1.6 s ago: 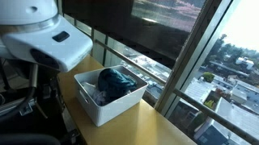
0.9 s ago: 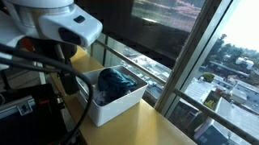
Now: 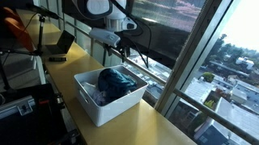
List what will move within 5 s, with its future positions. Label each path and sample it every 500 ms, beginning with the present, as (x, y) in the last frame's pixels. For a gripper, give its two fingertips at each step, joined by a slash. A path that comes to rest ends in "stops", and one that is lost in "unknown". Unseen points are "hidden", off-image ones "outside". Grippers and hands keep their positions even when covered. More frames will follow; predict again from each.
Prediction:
dark teal garment: (115, 83) (113, 86) (110, 89) (109, 89) (109, 77) (107, 47) (83, 32) (73, 35) (79, 44) (83, 57) (86, 71)
gripper: (123, 62)/(111, 56) (124, 85)/(114, 77) (112, 95)/(104, 86) (108, 98)/(105, 92) (109, 76)/(108, 76) (106, 41)/(106, 41) (78, 16)/(78, 16) (71, 37)/(71, 37) (76, 44)/(76, 44) (84, 45)/(84, 45) (89, 49)/(85, 48)

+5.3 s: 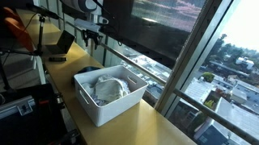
grey garment: (110, 88) (110, 88) (109, 88) (106, 88) (104, 87) (104, 86) (107, 73) (104, 40) (92, 16) (81, 24) (74, 43)
lavender plaid garment: (109, 93) (109, 93) (109, 93) (107, 92) (105, 92) (105, 91) (105, 86) (102, 62) (90, 39) (78, 44) (74, 60)
gripper: (96, 49)/(88, 47) (116, 58)/(104, 54) (129, 84)/(116, 78) (120, 91)/(109, 84) (110, 91)/(102, 86) (108, 88)/(105, 86) (110, 70)/(108, 69) (108, 35)/(105, 34) outside (85, 25)/(83, 25) (79, 44)/(77, 43)

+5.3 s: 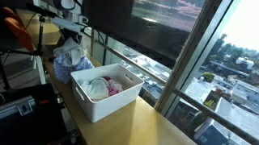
white plastic basket: (106, 91) (106, 91) (106, 91) (106, 91) (106, 91) (104, 90) (101, 89) (107, 93) (114, 98) (119, 101) (119, 101)
grey garment: (70, 53) (69, 51) (82, 49) (72, 62) (71, 65) stops
lavender plaid garment: (72, 68) (71, 67) (79, 63) (77, 70) (77, 70) (76, 70) (74, 70) (75, 70) stops
off-white garment: (95, 89) (95, 89) (95, 89) (95, 89) (95, 89) (93, 88) (91, 87) (97, 90) (104, 95) (108, 98) (108, 98)
magenta garment: (111, 92) (111, 92) (111, 92) (111, 92) (111, 92) (109, 90) (107, 89) (113, 93) (120, 97) (125, 99) (125, 99)
pale peach garment: (115, 91) (115, 91) (115, 91) (115, 91) (115, 91) (113, 90) (110, 89) (116, 94) (122, 99) (127, 103) (127, 103)
red rolled sock: (106, 81) (106, 81) (106, 81) (106, 81) (106, 81) (104, 80) (102, 79) (107, 82) (112, 85) (116, 87) (116, 87)
gripper: (72, 46)/(69, 45) (70, 46)/(67, 46) (85, 42)/(81, 41) (94, 44)/(83, 41) (104, 58)/(95, 55) (94, 68)/(91, 67) (86, 68)/(86, 68) (90, 71)/(90, 71) (102, 78)/(101, 78) (104, 73)/(99, 70) (132, 66)/(119, 61)

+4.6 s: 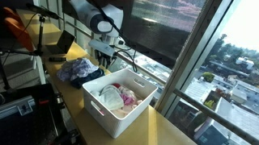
off-white garment: (108, 98) (108, 98) (108, 98) (108, 99) (106, 97) (104, 93) (106, 81) (101, 46) (79, 33) (66, 36) (67, 48)
magenta garment: (125, 99) (125, 99) (125, 99) hidden hidden (108, 101) (113, 89) (111, 56) (90, 43) (78, 46) (76, 58)
pale peach garment: (127, 103) (127, 103) (127, 103) (126, 105) (126, 103) (125, 99) (127, 82) (124, 46) (102, 33) (89, 37) (88, 50)
gripper: (106, 69)/(100, 66) (136, 71)/(123, 65) (133, 95)/(122, 88) (129, 112)/(119, 102) (120, 110)/(114, 105) (117, 103)/(117, 102) (124, 72)/(124, 72) (119, 33)/(119, 33) (95, 9)/(95, 9) (85, 25)/(85, 25) (83, 40)/(83, 40)

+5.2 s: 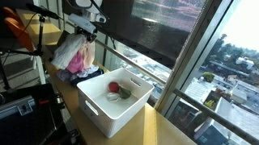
off-white garment: (68, 52) (66, 75) stops
magenta garment: (76, 62) (80, 72) stops
pale peach garment: (88, 55) (92, 70) stops
gripper: (85, 43)/(85, 43) (88, 46)/(83, 43) (93, 47)/(82, 41) (111, 45)/(97, 39) (120, 56)/(104, 54) (121, 59)/(105, 57) (122, 67)/(106, 67) (123, 70)/(110, 73) (123, 82)/(113, 85) (125, 87)/(114, 89) (124, 93)/(113, 95)

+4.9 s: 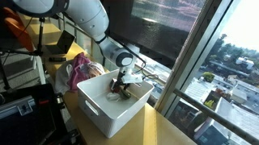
red rolled sock: (115, 87) (116, 89) (116, 89) (114, 86) (113, 72) (100, 52) (86, 56) (86, 62) (89, 66) hidden hidden
olive green sock: (125, 93) (125, 97) (124, 99) (121, 94) (119, 78) (106, 57) (91, 59) (93, 66) (97, 72) hidden hidden
white sock: (113, 97) (114, 99) (117, 99) (116, 95) (114, 79) (100, 59) (85, 62) (84, 70) (86, 76) (87, 78) hidden
gripper: (124, 91)/(113, 93) (124, 99)/(113, 99) (120, 101)/(115, 101) (116, 99)/(116, 99) (113, 82)/(113, 82) (104, 60)/(104, 60) (86, 63)/(84, 63) (91, 68)/(83, 68) (99, 61)/(86, 62) (95, 58)/(83, 59) (88, 61)/(76, 62)

